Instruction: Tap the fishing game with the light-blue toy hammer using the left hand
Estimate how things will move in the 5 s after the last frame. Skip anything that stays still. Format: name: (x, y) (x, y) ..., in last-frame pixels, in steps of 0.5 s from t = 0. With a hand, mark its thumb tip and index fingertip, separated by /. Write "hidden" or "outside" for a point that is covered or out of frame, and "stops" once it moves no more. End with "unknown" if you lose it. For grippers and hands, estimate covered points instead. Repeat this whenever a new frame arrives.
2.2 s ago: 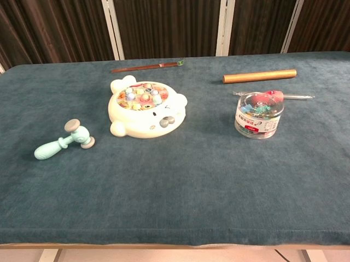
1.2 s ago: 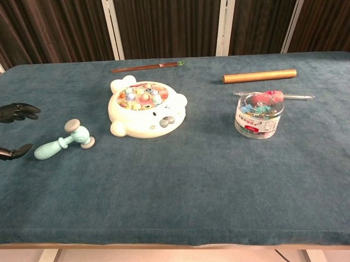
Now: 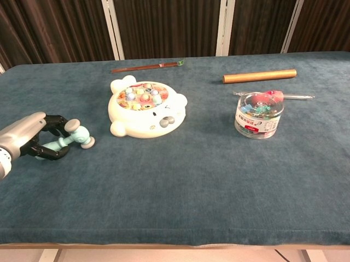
light-blue toy hammer: (66, 141) (66, 141) (66, 141) (66, 140) (66, 139) (63, 130) (59, 117) (61, 105) (84, 81) (112, 73) (120, 81)
left robot hand: (68, 148)/(69, 135) (70, 147)/(69, 136) (69, 147)/(68, 137) (69, 145)/(67, 137) (68, 144)/(67, 134) (67, 136)/(66, 126) (63, 122)/(64, 112) (64, 110)/(66, 100) (86, 86)/(86, 76) (115, 78)/(114, 69) (122, 86)/(121, 77)

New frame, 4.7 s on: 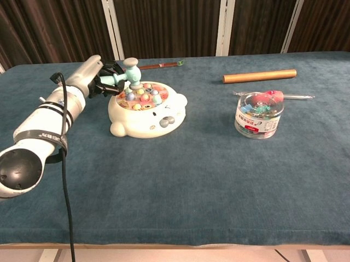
light-blue toy hammer: (120, 77) (120, 84) (124, 81) (130, 83) (131, 84) (123, 82) (89, 118) (81, 133) stops
left robot hand: (122, 82)/(121, 73) (123, 89)/(122, 80) (126, 86)/(126, 77) (132, 88)/(131, 78) (134, 89)/(133, 80) (125, 88)/(125, 77) (92, 124)/(93, 113) (85, 139)/(86, 128) stops

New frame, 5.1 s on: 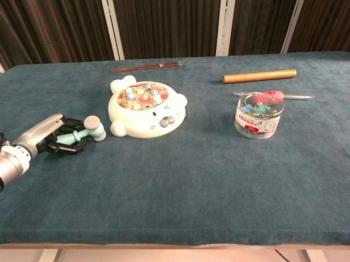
light-blue toy hammer: (80, 134) (78, 135) (77, 136) (76, 137) (75, 129) stops
left robot hand: (84, 140)/(85, 129) (86, 138)/(85, 129) (86, 137)/(85, 129) (86, 136)/(84, 127) (83, 132)/(80, 122) (83, 130)/(79, 120) (83, 129)/(79, 119) (84, 127)/(81, 117) (84, 123)/(84, 111) (69, 117)/(73, 100) (19, 117)/(25, 66)

